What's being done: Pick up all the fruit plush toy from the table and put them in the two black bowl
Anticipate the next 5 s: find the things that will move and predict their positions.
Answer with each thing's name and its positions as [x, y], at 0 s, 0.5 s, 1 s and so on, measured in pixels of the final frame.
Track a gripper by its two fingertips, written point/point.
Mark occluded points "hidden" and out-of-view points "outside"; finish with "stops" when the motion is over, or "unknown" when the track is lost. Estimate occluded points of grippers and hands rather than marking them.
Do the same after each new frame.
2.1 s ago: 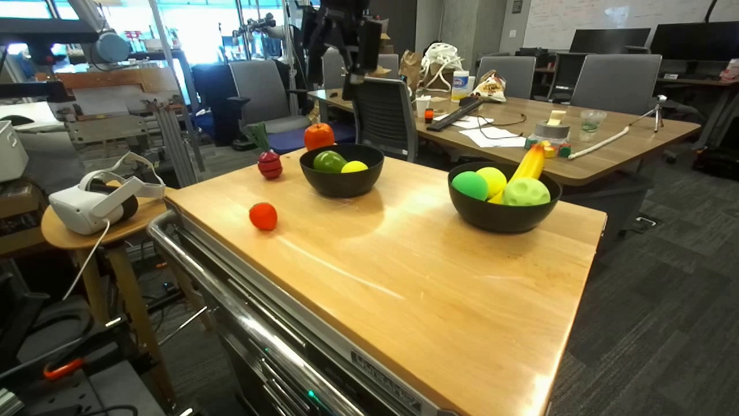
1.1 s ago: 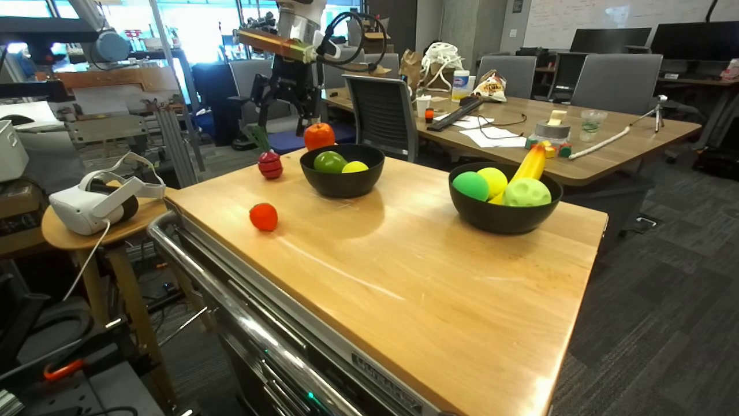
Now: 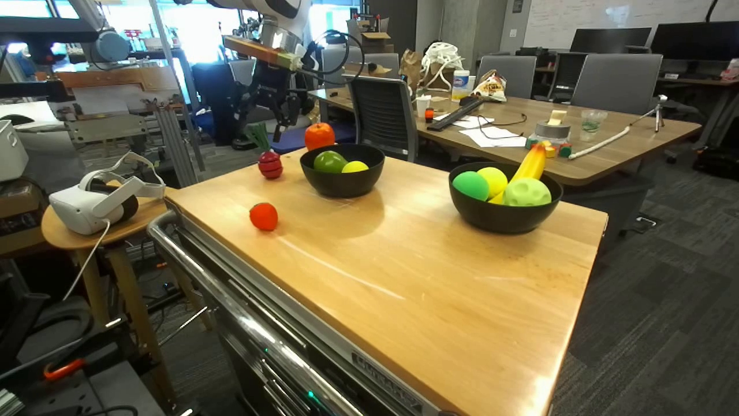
red radish toy with green leaves: [266, 155] [264, 154] [286, 136] [316, 142] [345, 147] [373, 153] [372, 155] stops
yellow lemon toy: [354, 171] [354, 171] [354, 171] [352, 171] [349, 172] [346, 172] [342, 173] [337, 173] stops
gripper: [276, 144]/[242, 135] [267, 153]/[255, 151] [286, 132]/[284, 132] [351, 82]/[349, 82] [373, 124]/[372, 124] [372, 137]/[360, 139] [359, 112]/[331, 117] [361, 111]/[327, 118] [295, 107]/[272, 117] [269, 118]/[254, 125] [319, 96]/[296, 105]

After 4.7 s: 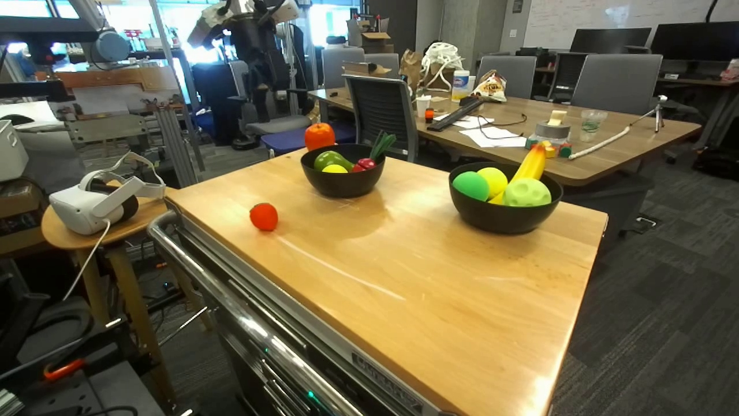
orange-red bell pepper toy: [320, 142] [320, 142] [320, 142] [320, 142] [320, 142] [320, 142] [315, 141] [311, 127] [306, 132] [300, 139] [315, 134]
gripper: [285, 114]/[267, 122] [334, 88]/[307, 98] [327, 96]/[300, 106] [334, 100]/[306, 105] [341, 114]/[311, 117] [333, 130]/[302, 130] [330, 142]/[300, 140] [326, 127]/[300, 128] [289, 92]/[269, 99] [294, 127]/[287, 133] [322, 132]/[325, 142]

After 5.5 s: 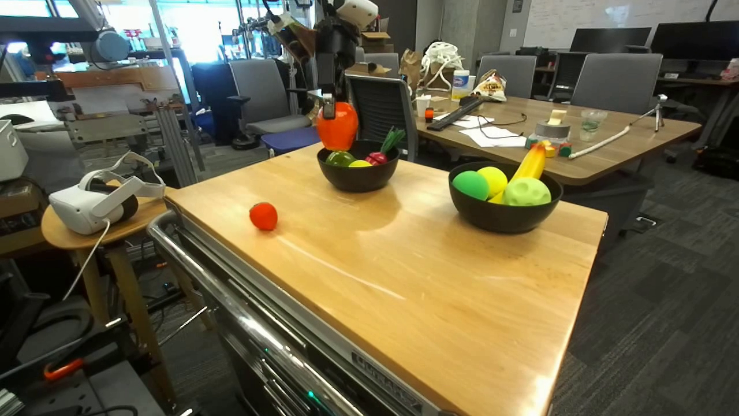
orange-red bell pepper toy: [337, 126] [347, 131] [357, 136] stops
gripper: [331, 121]/[340, 131] [342, 130]/[351, 141] [347, 126]/[357, 135] [347, 127]/[356, 136] [354, 121]/[361, 128] [339, 38]/[341, 48] [330, 26]/[331, 32] [322, 26]/[318, 32] outside outside outside/[237, 16]

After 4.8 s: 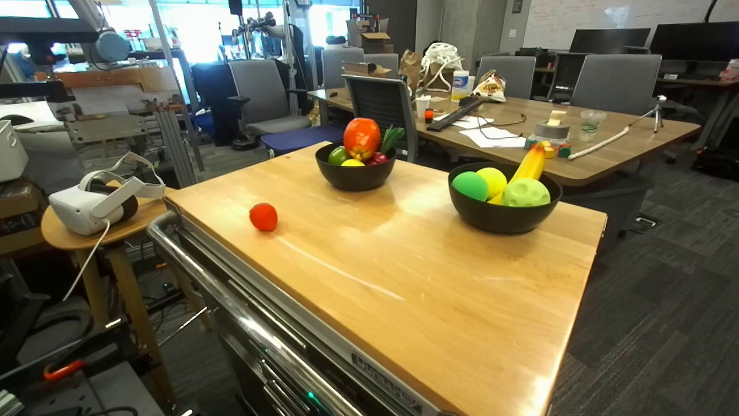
gripper: outside/[240, 15] [234, 3]/[237, 19] [177, 13]/[183, 44] [138, 63]/[125, 82] [130, 98]/[115, 108] [181, 121]/[158, 137] [179, 220]/[163, 208] [203, 204]/[186, 184] [234, 195]/[216, 177] [256, 217]/[240, 198] [272, 222]/[257, 204]

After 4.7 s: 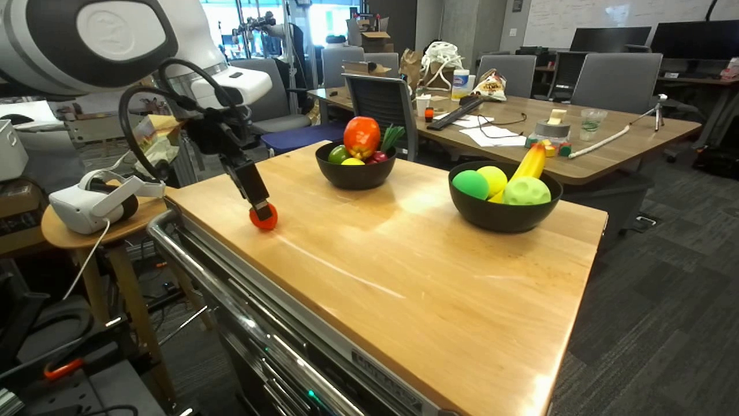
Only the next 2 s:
small red strawberry toy: [263, 216] [263, 215] [266, 202] [303, 139] [339, 141]
gripper: [266, 218]/[249, 199] [272, 229]/[259, 212] [277, 219]/[267, 207] [317, 142]/[304, 136] [353, 156]/[339, 149]

